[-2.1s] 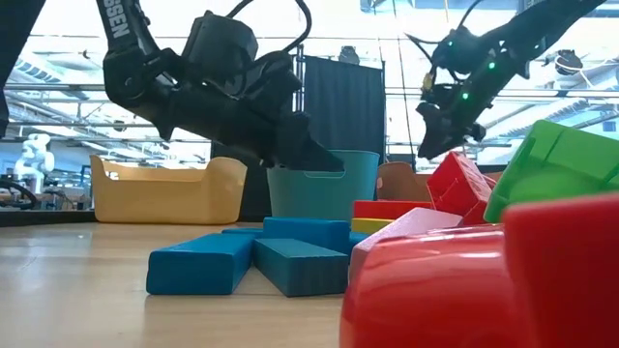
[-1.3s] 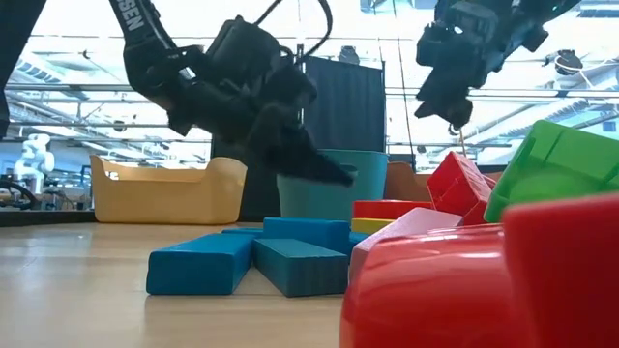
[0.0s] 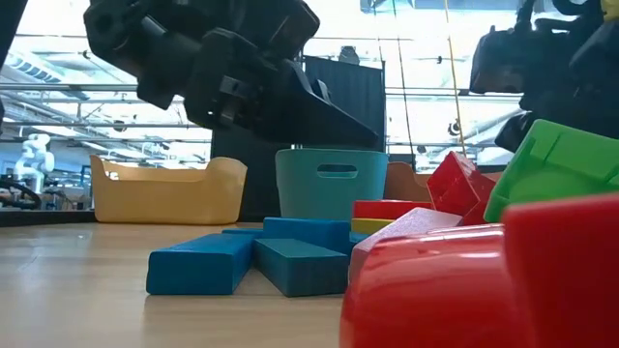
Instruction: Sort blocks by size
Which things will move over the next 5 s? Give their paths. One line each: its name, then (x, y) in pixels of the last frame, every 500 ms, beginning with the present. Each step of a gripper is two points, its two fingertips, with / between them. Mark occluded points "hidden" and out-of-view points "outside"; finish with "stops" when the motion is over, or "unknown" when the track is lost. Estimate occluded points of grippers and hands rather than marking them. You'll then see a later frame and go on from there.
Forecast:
small yellow block: hidden hidden hidden hidden hidden hidden hidden hidden hidden (426, 145) (431, 182)
robot's left gripper: (376, 141)/(370, 140) (381, 132)/(375, 127) (381, 129)/(380, 125) (381, 130)/(379, 125) (381, 131)/(379, 127) (379, 132)/(380, 129) (377, 133)/(380, 132) (376, 135)/(379, 134) (374, 140)/(377, 139) (369, 149)/(372, 150) (367, 154)/(370, 156)
robot's right gripper: (524, 213)/(513, 216) (562, 218)/(556, 218) outside outside outside outside (563, 222)/(571, 219) (490, 178)/(496, 176) (445, 138)/(454, 137) (428, 154)/(437, 154) (435, 194)/(444, 194)

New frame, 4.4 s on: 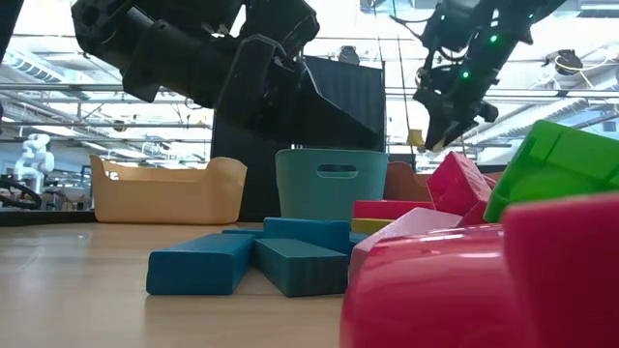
small yellow block: (425, 141) (430, 174) hidden hidden hidden hidden hidden hidden hidden hidden hidden
long yellow block: (385, 233) (385, 233) (385, 233) (385, 233) (385, 233) (385, 233) (385, 233) (385, 233) (385, 233) (385, 233) (360, 233)
red plastic toy brick: (461, 189) (461, 189) (461, 189) (461, 189) (461, 189) (461, 189) (461, 189) (461, 189) (461, 189) (460, 196) (414, 207)
robot's left gripper: (372, 146)/(374, 145) (368, 152)/(371, 154) (366, 157)/(369, 159) (366, 157)/(368, 160) (366, 156)/(369, 159) (379, 134)/(380, 132) (380, 132)/(380, 127) (387, 114)/(387, 102) (478, 91)/(493, 69) (506, 181)/(531, 175) (436, 222)/(453, 223)
robot's right gripper: (428, 150)/(437, 150) (438, 188)/(446, 187) (434, 204)/(443, 203) (429, 202)/(444, 201) (420, 149)/(433, 152) (419, 95)/(427, 105) (432, 98)/(435, 108) (458, 107)/(454, 125) (469, 109)/(465, 126) (472, 112)/(468, 127) (481, 113)/(477, 129)

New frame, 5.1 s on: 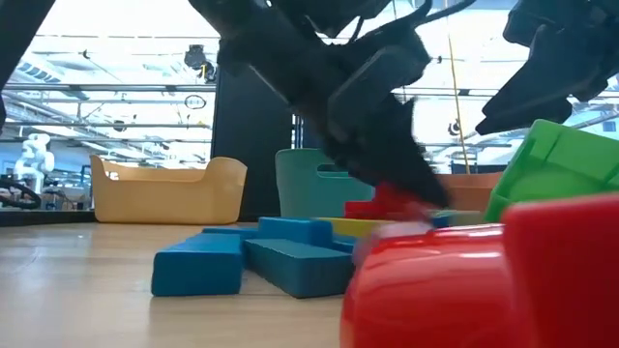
pale olive block: (458, 225) (466, 228) hidden hidden hidden (462, 188) (466, 177) (470, 167) (470, 163) (464, 151) (455, 136)
long blue block: (198, 264) (186, 265) stops
long dark teal block: (299, 268) (279, 270) stops
tall blue block: (295, 240) (265, 239) stops
pink block: (397, 253) (377, 271) stops
long yellow block: (354, 233) (320, 232) stops
wide red block: (381, 217) (350, 218) stops
red plastic toy brick: (402, 210) (385, 223) stops
robot's left gripper: (409, 211)/(423, 214) (425, 177)/(442, 174) (470, 217)/(491, 221) (479, 221)/(489, 224) (477, 219)/(477, 219) (467, 172)/(467, 172) (475, 157)/(476, 157) (477, 150)/(477, 150) (477, 148)/(477, 148) (475, 142)/(479, 143) (446, 88)/(460, 87)
robot's right gripper: (485, 115)/(480, 130) (487, 112)/(482, 127) (487, 111)/(482, 127) (486, 111)/(482, 127) (485, 110)/(481, 125) (484, 133)/(477, 143) (461, 142)/(454, 145) (463, 147)/(457, 149) (461, 148)/(459, 148) (458, 146)/(458, 147) (445, 95)/(445, 95)

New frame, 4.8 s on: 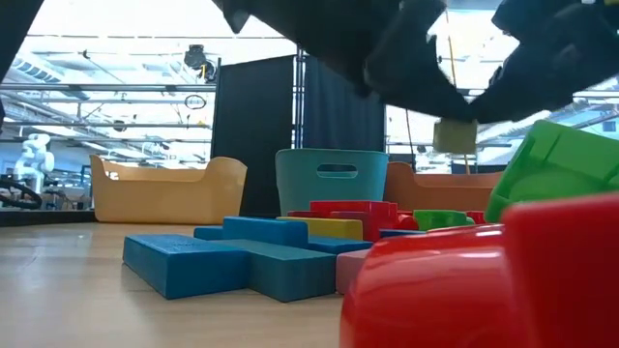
robot's left gripper: (461, 111)/(468, 112) (428, 101)/(441, 101) (425, 130)/(436, 130) (422, 133)/(434, 133) (430, 131)/(438, 130) (442, 121)/(449, 115) (476, 116)/(489, 97) (480, 131)/(509, 105) (459, 142)/(490, 123) (454, 147)/(483, 131) (452, 149)/(481, 134)
robot's right gripper: (449, 121)/(449, 121) (438, 85)/(439, 85) (455, 129)/(457, 129) (456, 173)/(458, 173) (452, 183)/(459, 182) (429, 154)/(435, 156) (460, 153)/(459, 159) (594, 148)/(563, 161) outside outside outside

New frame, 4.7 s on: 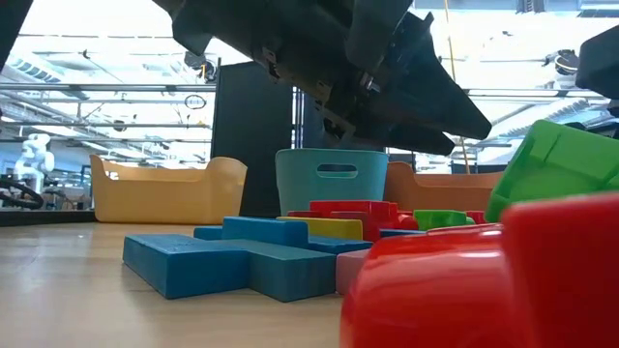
robot's left gripper: (453, 147)/(483, 131) (447, 155)/(476, 142) (447, 154)/(476, 141) (447, 153)/(474, 141) (445, 155)/(471, 144) (444, 156)/(470, 145) (444, 156)/(471, 145) (445, 156)/(472, 145) (475, 142)/(501, 116) (474, 138)/(503, 112) (468, 139)/(498, 116)
robot's right gripper: outside (589, 226)/(582, 225) (475, 150)/(474, 150) (445, 124)/(445, 124) (451, 155)/(451, 155) (453, 186)/(455, 185) (453, 199)/(456, 198) (446, 195)/(453, 193) (433, 143)/(438, 144) (490, 124)/(484, 136) (588, 121)/(570, 141)

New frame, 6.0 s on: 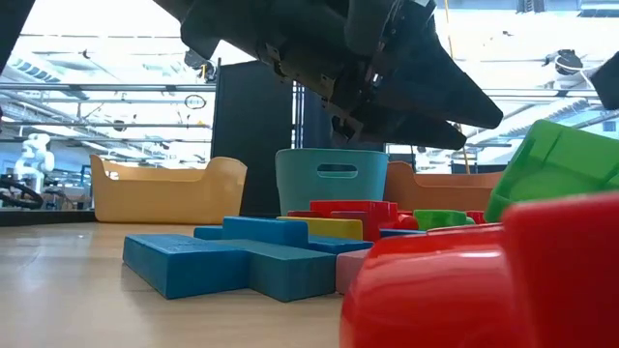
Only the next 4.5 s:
small red block: hidden hidden hidden (465, 161) (433, 154) (425, 154) (448, 166) (445, 182) hidden hidden
robot's left gripper: (465, 141)/(494, 121) (463, 142)/(492, 122) (460, 142)/(488, 125) (455, 141)/(483, 128) (455, 141)/(483, 128) (452, 146)/(479, 135) (450, 149)/(476, 138) (446, 154)/(472, 145) stops
robot's right gripper: outside outside outside (486, 166)/(487, 167) (442, 155)/(443, 155) (436, 153)/(437, 153) (459, 167)/(461, 166) (453, 181)/(459, 180) (435, 170)/(444, 172) (433, 118)/(436, 126)

